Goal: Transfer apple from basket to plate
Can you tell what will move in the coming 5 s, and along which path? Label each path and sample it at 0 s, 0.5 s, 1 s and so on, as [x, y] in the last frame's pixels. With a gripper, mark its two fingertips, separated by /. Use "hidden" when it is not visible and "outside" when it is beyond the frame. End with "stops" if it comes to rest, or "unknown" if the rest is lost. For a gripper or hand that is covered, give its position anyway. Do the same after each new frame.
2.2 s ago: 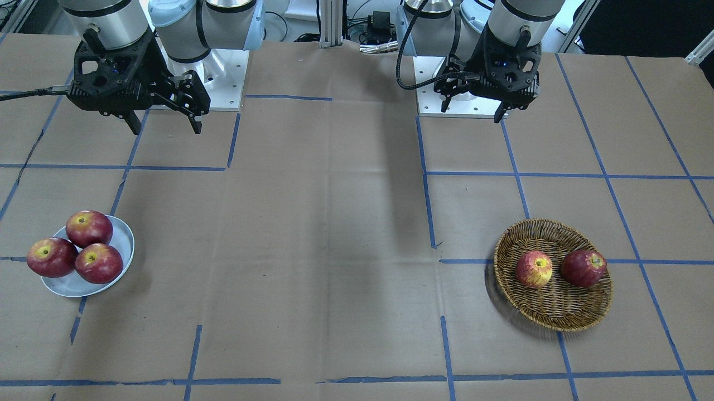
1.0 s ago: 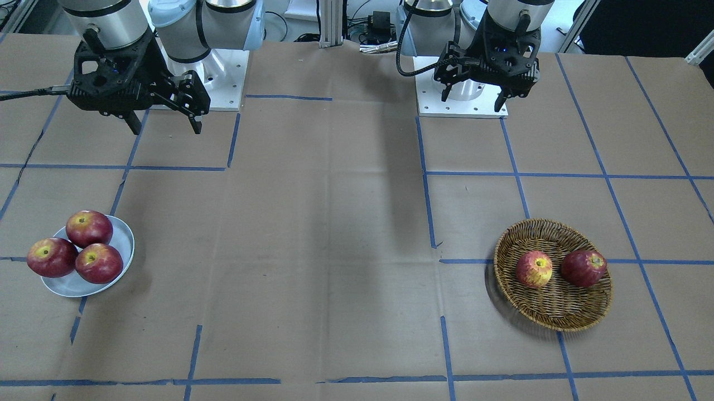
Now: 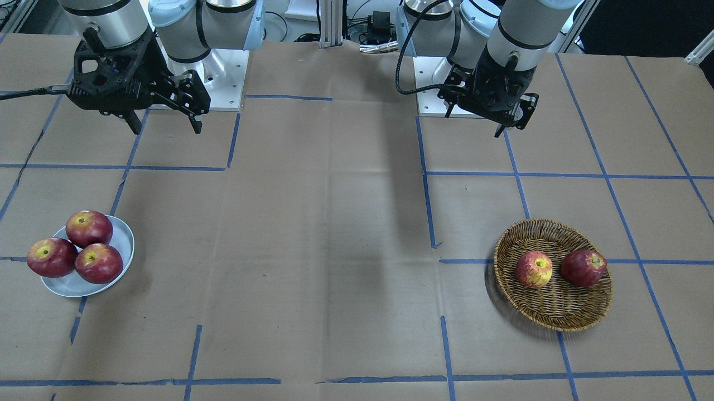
red-yellow apple: [534, 268] [534, 268] [534, 268] [534, 268] [534, 268] [534, 268] [536, 269] [540, 271] [522, 268] [453, 255] [385, 241]
robot's left gripper: [498, 140]/[454, 121] [532, 189]/[492, 166] [553, 240]/[515, 214] [558, 273]/[521, 245] [553, 284]/[518, 256] [547, 285]/[515, 257] [545, 283]/[518, 261] [544, 282]/[524, 266] [549, 275]/[525, 262] [491, 253]/[465, 245] [396, 236]/[371, 233]

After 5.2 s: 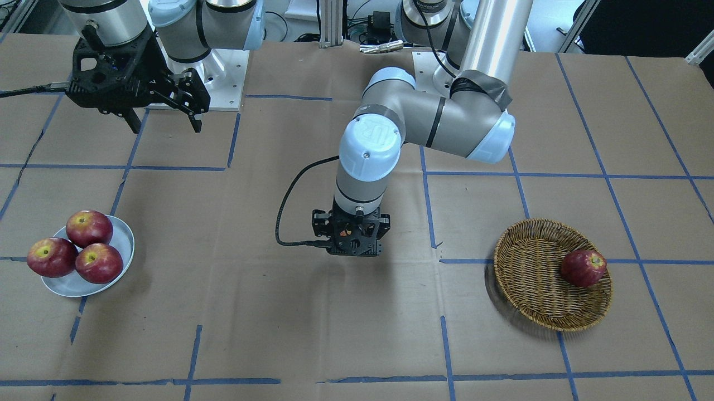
red-yellow apple: [353, 235] [342, 244] [331, 252] [326, 256] stops
robot's left gripper: [365, 239]/[340, 237] [345, 253]/[321, 251] [340, 259]/[317, 257] [344, 258]/[312, 255] [351, 253]/[310, 249] [398, 227]/[352, 220] [473, 165]/[423, 157] [497, 139]/[444, 132] [499, 135]/[446, 129] stops
robot's right gripper: [197, 130]/[142, 130] [197, 130]/[142, 130] [197, 130]/[141, 130] [197, 130]/[141, 130] [197, 130]/[141, 130] [198, 131]/[143, 131] [212, 153]/[159, 150] [282, 190]/[233, 186] [332, 226]/[288, 222] [345, 255]/[304, 251] [343, 253]/[306, 250]

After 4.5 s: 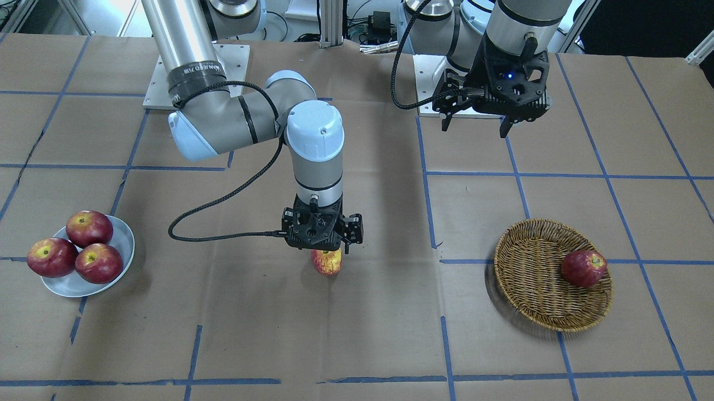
red-yellow apple: [326, 256] [326, 259] [324, 260] [296, 256] [174, 240] [111, 238] [59, 238] [59, 236] [62, 234] stops
robot's right gripper: [345, 256]/[304, 252] [343, 253]/[306, 250] [337, 258]/[311, 256] [314, 253]/[289, 250] [196, 236]/[168, 234] [106, 224]/[77, 223] [78, 236]/[50, 236] [84, 235]/[57, 235] [82, 232]/[55, 233] [79, 232]/[44, 231] [73, 229]/[22, 229]

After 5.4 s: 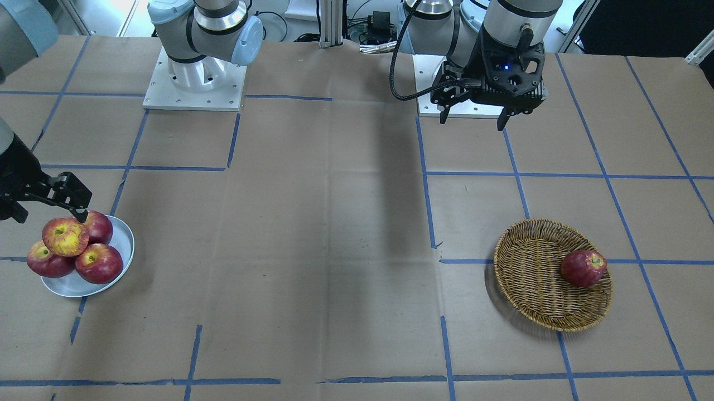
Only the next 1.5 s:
robot's right gripper: [83, 218]/[28, 218] [154, 171]/[97, 171] [181, 154]/[124, 154] [189, 150]/[132, 151]

